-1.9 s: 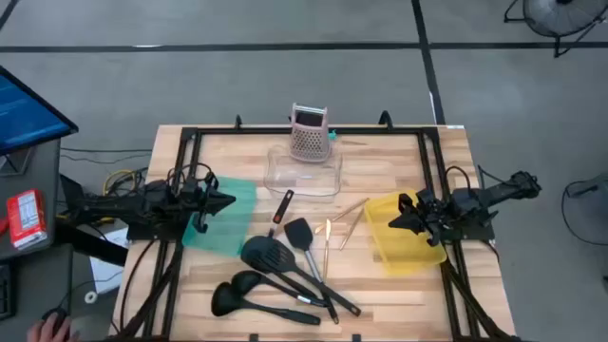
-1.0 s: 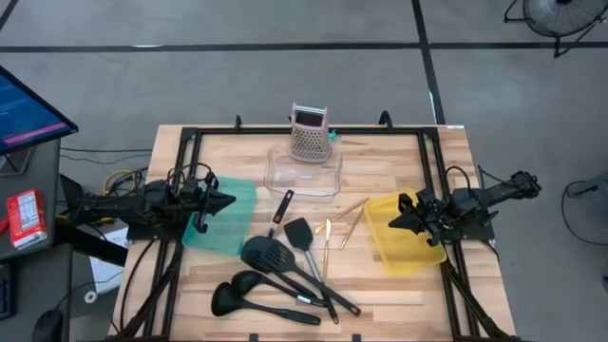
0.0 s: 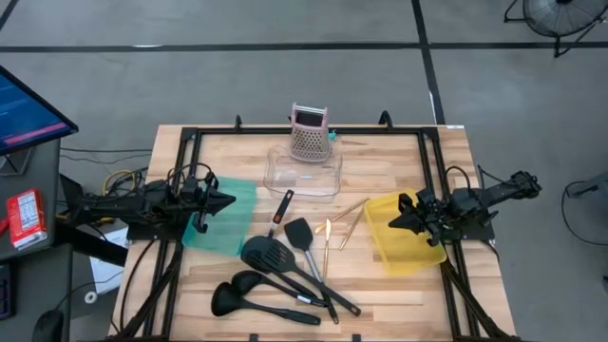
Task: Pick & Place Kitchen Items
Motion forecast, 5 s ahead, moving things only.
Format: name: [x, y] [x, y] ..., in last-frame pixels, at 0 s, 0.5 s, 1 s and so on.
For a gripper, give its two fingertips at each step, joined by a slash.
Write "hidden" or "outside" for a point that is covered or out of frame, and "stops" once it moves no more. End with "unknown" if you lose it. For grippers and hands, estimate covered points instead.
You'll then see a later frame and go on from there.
large black ladle: [258, 305] [258, 305] [258, 305] [258, 305] [258, 305] [258, 305] [258, 305] [258, 305] [258, 305] [256, 315] [275, 340]
black ladle with white label: [273, 288] [273, 288] [273, 288] [273, 288] [273, 288] [273, 288] [273, 288] [273, 288] [273, 288] [270, 300] [270, 320]
black serving spoon: [279, 275] [279, 275] [279, 275] [279, 275] [279, 275] [279, 275] [279, 275] [279, 275] [279, 275] [274, 283] [271, 290]
robot's right gripper: [388, 224]/[388, 224] [388, 223]/[388, 223] [386, 214]/[386, 214] [407, 173]/[405, 170] [348, 214]/[351, 201] [334, 275]/[336, 258] [330, 290]/[333, 273] [332, 298]/[334, 280] [334, 303]/[335, 284] [335, 294]/[336, 286] [330, 288]/[331, 283]

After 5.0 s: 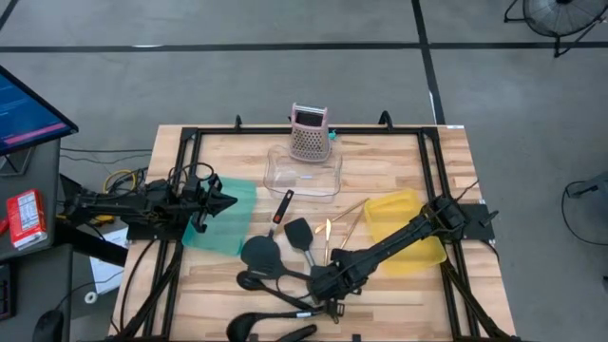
black slotted spatula: [302, 276] [299, 273] [323, 231] [356, 226] [377, 226] [387, 234] [390, 207] [393, 183] [403, 208] [414, 233] [415, 238]
large black ladle: [275, 340] [286, 337] [265, 325] stops
robot's right gripper: [330, 288]/[331, 283] [328, 284]/[328, 283] [351, 251]/[351, 250] [383, 247]/[383, 247] [398, 257]/[399, 256] [410, 269]/[410, 269] [414, 256]/[415, 255] [421, 221]/[422, 221] [455, 254]/[455, 254] [444, 272]/[445, 272] [433, 267]/[433, 267]

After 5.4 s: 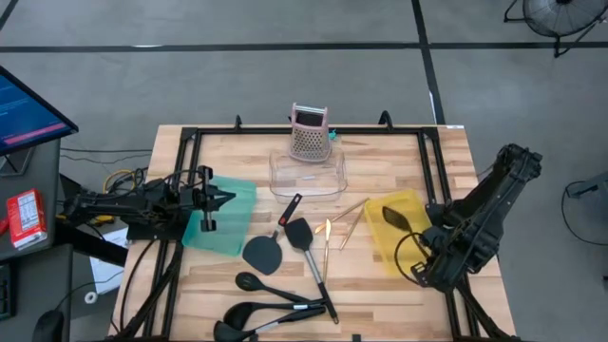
black spatula with steel shaft: [311, 263] [311, 263] [311, 263] [311, 263] [311, 263] [311, 263] [311, 263] [311, 263] [313, 260] [324, 251] [354, 241]
black ladle with white label: [268, 310] [268, 310] [268, 310] [268, 310] [268, 310] [268, 310] [268, 310] [268, 310] [271, 307] [273, 302] [275, 299]
robot's right gripper: [436, 270]/[437, 270] [434, 266]/[434, 265] [430, 268]/[431, 268] [428, 267]/[435, 264] [401, 273]/[406, 269] [340, 268]/[343, 259] [315, 261]/[324, 248] [306, 260]/[316, 247] [311, 260]/[316, 254] [316, 250]/[318, 248] [344, 238]/[346, 236]

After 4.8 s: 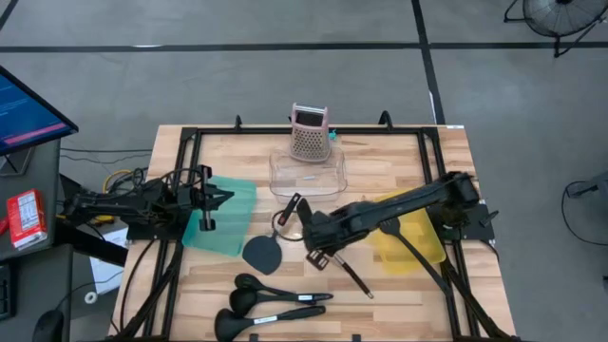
black spatula with steel shaft: [330, 246] [389, 234] [416, 247] [423, 245] [429, 244] stops
robot's right gripper: [324, 245]/[325, 243] [381, 227]/[383, 225] [414, 244]/[416, 242] [425, 243]/[426, 241] [427, 237]/[429, 235] [427, 235]/[429, 233] [430, 235]/[432, 233] [428, 238]/[430, 236] [429, 239]/[433, 235] [428, 240]/[434, 233] [397, 247]/[405, 235]

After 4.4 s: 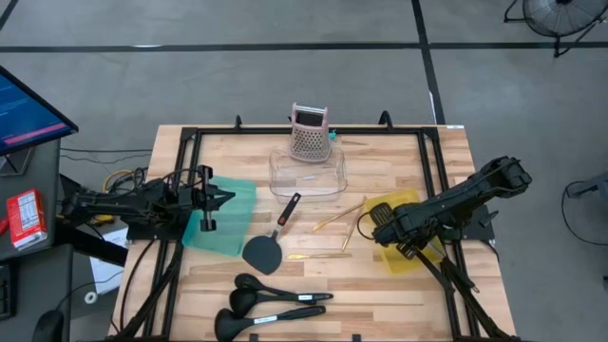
robot's right gripper: [429, 239]/[434, 234] [410, 245]/[418, 233] [338, 256]/[341, 241] [301, 259]/[304, 245] [283, 231]/[294, 224] [280, 221]/[292, 215] [273, 227]/[284, 222] [278, 225]/[278, 224] [278, 226]/[278, 226] [278, 223]/[285, 221] [272, 219]/[286, 215]

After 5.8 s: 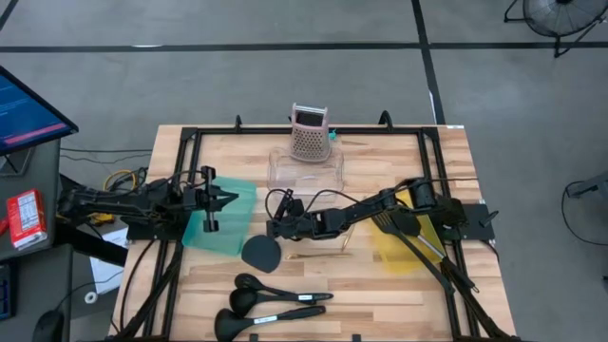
wide round turner with red-marked handle: [268, 237] [268, 237] [270, 237] [301, 240] [332, 242] [372, 253] [426, 290] [412, 274] [385, 233] [395, 226] [396, 220]
robot's right gripper: [269, 222]/[279, 220] [270, 221]/[273, 221] [271, 224]/[273, 224] [274, 229]/[276, 227] [295, 234]/[295, 231] [391, 243]/[387, 237] [451, 299]/[446, 294] [402, 291]/[399, 286] [382, 209]/[384, 207] [391, 213]/[393, 211] [387, 206]/[390, 205]

